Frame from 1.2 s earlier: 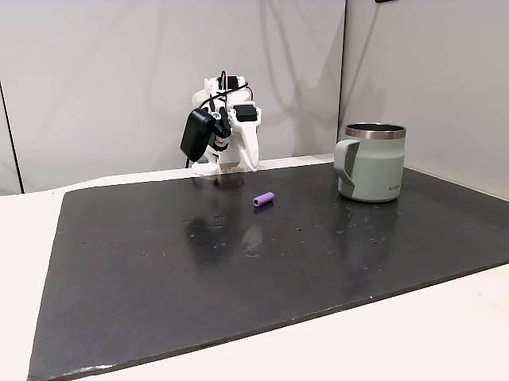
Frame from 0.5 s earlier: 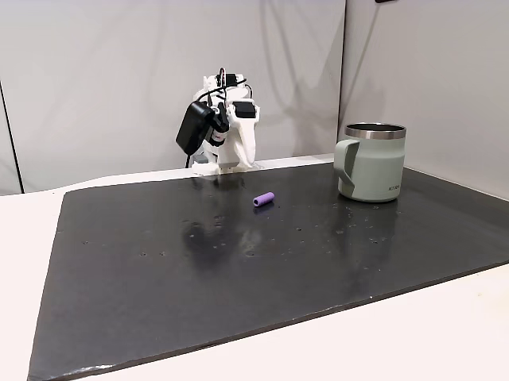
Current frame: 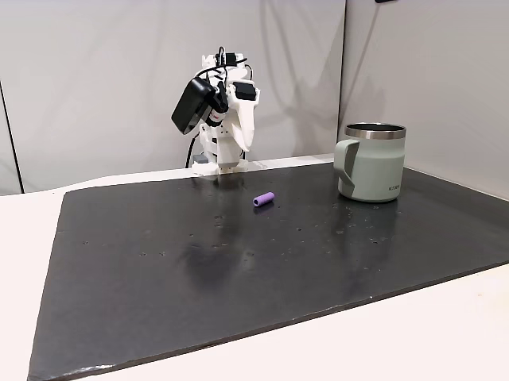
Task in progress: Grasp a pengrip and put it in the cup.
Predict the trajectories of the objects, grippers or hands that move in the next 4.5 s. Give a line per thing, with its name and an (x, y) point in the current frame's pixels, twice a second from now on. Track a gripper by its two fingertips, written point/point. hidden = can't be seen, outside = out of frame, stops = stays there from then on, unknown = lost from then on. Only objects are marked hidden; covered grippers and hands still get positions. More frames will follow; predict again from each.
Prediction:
purple pen grip: (264, 199) (264, 199) (264, 199) (265, 200) (264, 197) (290, 156) (324, 106) hidden hidden hidden
white robot gripper: (247, 151)/(249, 147) (245, 161)/(255, 154) (249, 192)/(262, 191) (255, 201)/(268, 203) (256, 200)/(263, 200) (283, 159)/(289, 158) (316, 110)/(323, 106) (335, 108)/(347, 102) (354, 106)/(372, 98) (370, 105)/(391, 94)

